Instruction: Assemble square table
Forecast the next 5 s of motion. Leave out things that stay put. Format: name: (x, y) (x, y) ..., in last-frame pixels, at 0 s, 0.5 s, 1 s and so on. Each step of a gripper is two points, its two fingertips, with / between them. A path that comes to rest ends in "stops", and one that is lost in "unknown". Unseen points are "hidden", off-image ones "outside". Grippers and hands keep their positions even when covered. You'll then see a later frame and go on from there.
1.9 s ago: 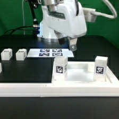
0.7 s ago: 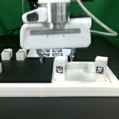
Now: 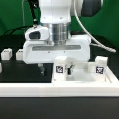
white square tabletop: (80, 75) (80, 75) (82, 75) (82, 75) (76, 73) (69, 70) (64, 69) (64, 69) (64, 70) (66, 71) (70, 70)
white table leg: (61, 69) (61, 69) (63, 69) (63, 69) (64, 68) (67, 66) (70, 64) (78, 63) (82, 62) (85, 60) (93, 57)
white table leg: (100, 69) (100, 69) (103, 69) (103, 69) (98, 65) (93, 60) (87, 57) (83, 55) (80, 55) (77, 54) (74, 52)
gripper: (47, 75)/(67, 74) (51, 75)/(63, 75) (54, 75)/(56, 75) (54, 75)/(56, 75) (48, 76)/(50, 75) (47, 76)/(48, 75) (50, 76)/(51, 76) (54, 77)/(55, 76) (68, 80)/(68, 79) (69, 81)/(69, 80) (85, 80)/(84, 79)

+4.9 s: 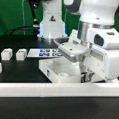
white square tabletop: (71, 70) (65, 70) (59, 69) (57, 71) (60, 74) (64, 74) (66, 73) (74, 71) (73, 73) stops
white table leg: (94, 57) (89, 57) (82, 55) (77, 56) (76, 59) (79, 59) (81, 59) (90, 57) (88, 59) stops
white table leg: (75, 53) (66, 52) (57, 51) (47, 54) (43, 58) (46, 59) (49, 57) (59, 54) (56, 58) stops
gripper: (86, 80)/(85, 79) (82, 80)/(81, 79) (83, 77)/(81, 77) (80, 77)/(78, 76) (84, 77)/(82, 77) (88, 77)/(86, 77) (88, 77)/(86, 77) (99, 75)/(97, 75) (97, 76)/(89, 74) (97, 76)/(78, 71) (97, 76)/(78, 71)

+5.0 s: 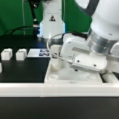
white square tabletop: (73, 73) (72, 73) (70, 73) stops
gripper: (97, 76)/(78, 71) (81, 47)/(61, 39) (64, 46)/(47, 36) (39, 39)/(32, 28) (22, 40)/(27, 30) (11, 41)/(24, 35) (7, 44)/(25, 41) (9, 45)/(26, 45) (17, 46)/(32, 45) (14, 50)/(29, 49) (22, 50)/(37, 49)

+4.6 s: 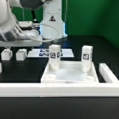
white table leg: (21, 54) (23, 54) (25, 54) (26, 54) (26, 54) (26, 54) (26, 54) (26, 54) (26, 51) (26, 49) (26, 33)
gripper: (14, 50)/(29, 50) (22, 50)/(37, 49) (23, 50)/(38, 49) (25, 50)/(39, 49) (25, 49)/(39, 47) (18, 45)/(32, 42) (18, 54)/(33, 51) (21, 54)/(31, 52) (23, 54)/(29, 52) (23, 53)/(29, 51) (23, 33)/(30, 31)

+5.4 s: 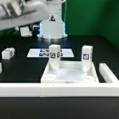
white square tabletop: (70, 73) (70, 73) (70, 73) (70, 73) (70, 73) (70, 73) (70, 73) (70, 73) (69, 73) (75, 74) (78, 74)
white table leg: (87, 59) (87, 59) (87, 59) (87, 59) (87, 59) (87, 59) (87, 59) (87, 59) (86, 59) (88, 58) (91, 58)
white table leg: (55, 57) (55, 57) (55, 57) (55, 57) (55, 57) (55, 57) (55, 57) (55, 57) (53, 57) (56, 59) (59, 59)
white table leg: (26, 31) (25, 24) (41, 27) (52, 29) (67, 36) (100, 46) (97, 51) (91, 60) (89, 65) (97, 67) (101, 67)
gripper: (22, 32)/(29, 31) (21, 24)/(29, 22) (34, 29)/(44, 28) (45, 26)/(56, 25) (55, 31)/(65, 30) (95, 42)/(106, 40) (90, 52)/(101, 50) (86, 56)/(97, 55) (85, 60)/(95, 60) (92, 63)/(102, 63) (96, 63)/(106, 63)

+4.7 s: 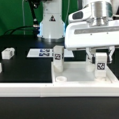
white square tabletop: (78, 74) (78, 74) (78, 74) (79, 74) (79, 74) (79, 74) (79, 74) (80, 75) stops
white table leg: (91, 58) (91, 58) (91, 58) (91, 58) (91, 58) (91, 58) (91, 58) (93, 58) (94, 59) stops
white table leg: (59, 59) (59, 59) (59, 59) (59, 59) (59, 59) (59, 59) (59, 59) (60, 59) stops
white table leg: (101, 67) (101, 67) (101, 67) (102, 67) (102, 67) (102, 66) (103, 66) (104, 66) (103, 67) (102, 67) (102, 67)
gripper: (96, 63)/(106, 62) (92, 64)/(110, 63) (89, 64)/(112, 63) (90, 57)/(113, 56) (87, 58)/(110, 58) (83, 61)/(107, 63) (96, 63)/outside (99, 64)/(110, 64) (98, 63)/(109, 65) (94, 65)/(100, 68) (96, 64)/(98, 68)

